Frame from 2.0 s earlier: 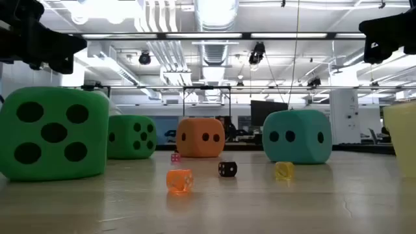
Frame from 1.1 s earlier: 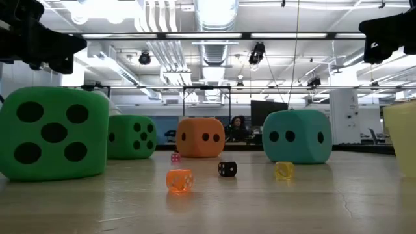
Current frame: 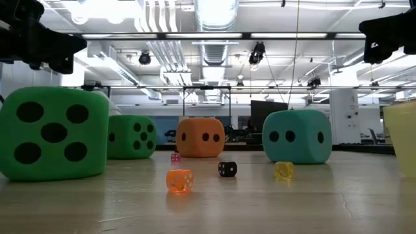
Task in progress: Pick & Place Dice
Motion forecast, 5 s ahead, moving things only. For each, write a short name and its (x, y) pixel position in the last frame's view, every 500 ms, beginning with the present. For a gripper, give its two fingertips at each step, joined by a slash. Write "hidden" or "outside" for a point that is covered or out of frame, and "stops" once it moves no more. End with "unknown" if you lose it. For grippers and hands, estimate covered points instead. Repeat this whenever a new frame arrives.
robot's right gripper: (361, 26)/(361, 26) outside outside outside outside outside outside (301, 24)/(301, 24) (291, 59)/(291, 59) (287, 52)/(288, 55) (287, 48)/(294, 62)

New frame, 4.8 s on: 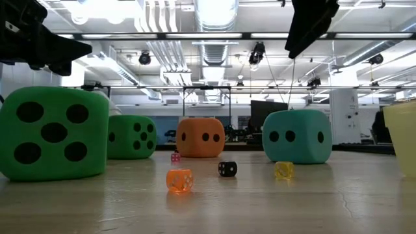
robot's right gripper: (289, 49)/(291, 58) (284, 69)/(293, 77) (292, 85)/(300, 95) (293, 95)/(302, 103) (291, 101)/(302, 107) (291, 108)/(302, 114) (290, 110)/(302, 116) (292, 108)/(304, 114) (291, 107)/(303, 115) (286, 107)/(300, 116) (286, 119)/(298, 126)

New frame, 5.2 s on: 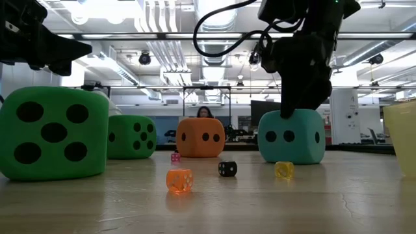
large teal foam die: (292, 136) (291, 136) (289, 136) (288, 136) (287, 136) (339, 70) (370, 31) hidden hidden hidden hidden
robot's left gripper: (91, 49)/(91, 49) (91, 49)/(91, 49) (91, 49)/(91, 49) (91, 49)/(91, 49) (91, 49)/(91, 49) (91, 49)/(91, 49) (91, 50)/(91, 50) (85, 44)/(85, 44) (71, 36)/(71, 36) stops
robot's right gripper: (286, 121)/(298, 129) (288, 122)/(299, 128) (288, 121)/(294, 127) (288, 121)/(293, 127) (287, 115)/(289, 120) (321, 29)/(317, 46) outside/(415, 18) outside outside outside outside

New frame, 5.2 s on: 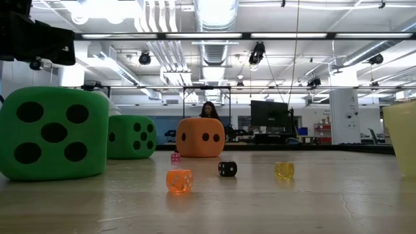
robot's right gripper: outside outside outside outside outside outside outside outside outside outside outside/(382, 6)

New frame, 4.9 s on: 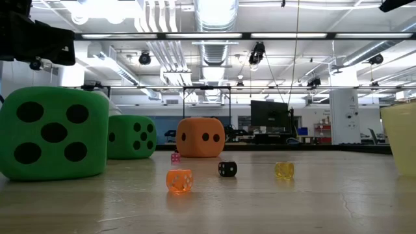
large orange foam die: (200, 137) (200, 137) (200, 137) (200, 137) (200, 137) (200, 137) (212, 137) (233, 137) (253, 137) (262, 137) (263, 137)
robot's left gripper: (72, 36)/(72, 36) (79, 15)/(79, 15) (113, 13)/(113, 12) (137, 59)/(137, 59) (154, 104)/(154, 104) (175, 119)/(175, 119) (186, 126)/(186, 126) (206, 138)/(206, 138) (231, 138)/(231, 138) (233, 111)/(233, 111) (184, 57)/(184, 57)
robot's right gripper: outside/(383, 7) outside/(381, 5) outside/(381, 5) outside/(381, 5) outside/(381, 5) outside/(378, 3) outside/(378, 3) outside/(377, 3) outside/(375, 1) stops

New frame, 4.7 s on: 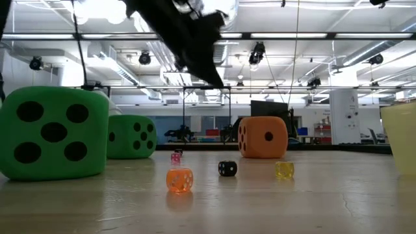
robot's left gripper: (220, 84)/(220, 84) (162, 47)/(162, 47) (137, 39)/(137, 39) stops
robot's right gripper: outside/(373, 0) outside/(373, 0) outside outside/(356, 12) (283, 46)/(313, 49) (269, 57)/(302, 61) (251, 59)/(284, 67) (242, 81)/(275, 90) (244, 96)/(278, 105) (243, 98)/(276, 108) (237, 114)/(271, 122)

